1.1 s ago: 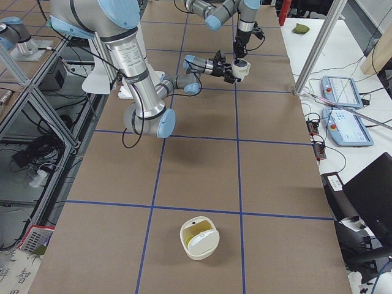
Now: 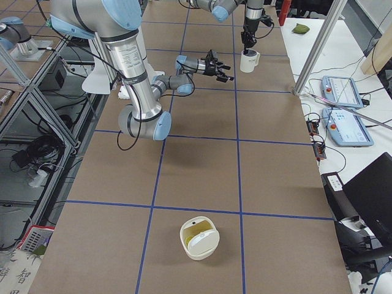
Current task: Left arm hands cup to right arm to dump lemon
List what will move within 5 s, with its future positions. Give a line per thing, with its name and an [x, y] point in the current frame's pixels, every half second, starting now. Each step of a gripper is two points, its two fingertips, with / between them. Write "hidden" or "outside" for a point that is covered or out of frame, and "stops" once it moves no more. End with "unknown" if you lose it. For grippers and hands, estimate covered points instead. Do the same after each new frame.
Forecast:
white mug: [249, 61] [245, 52] [241, 42] [236, 33] [230, 31] [224, 28] [221, 28] [218, 28] [216, 32] stops
robot's left gripper: [245, 55]/[246, 55] [248, 42]/[249, 42] [243, 33]/[243, 33] [233, 29]/[233, 29] [226, 26]/[226, 26] [224, 24]/[224, 25] [220, 24]/[220, 24] [218, 26]/[217, 26] [216, 29]/[216, 29] [217, 27]/[216, 30] [224, 15]/[222, 20]
robot's right gripper: [231, 70]/[234, 79] [233, 72]/[237, 82] [242, 87]/[247, 96] [247, 110]/[254, 121] [243, 139]/[252, 153] [225, 159]/[229, 178] [218, 169]/[221, 189] [218, 170]/[221, 190] [217, 170]/[220, 190] [217, 169]/[220, 189] [226, 167]/[227, 187]

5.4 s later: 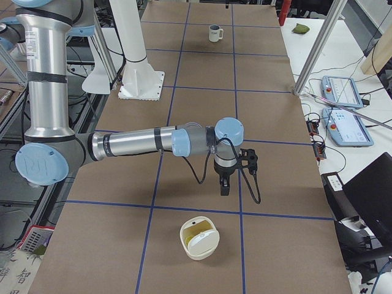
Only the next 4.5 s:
robot's left gripper: [227, 7]/[227, 12] outside/[228, 4] outside/[226, 1] outside/[224, 1] outside/[222, 2] outside/[222, 2] outside/[222, 2] outside/[222, 2] outside/[219, 1] outside/[216, 1]
robot's right gripper: [223, 172]/[224, 192] [216, 177]/[216, 198] [212, 180]/[212, 201] stops

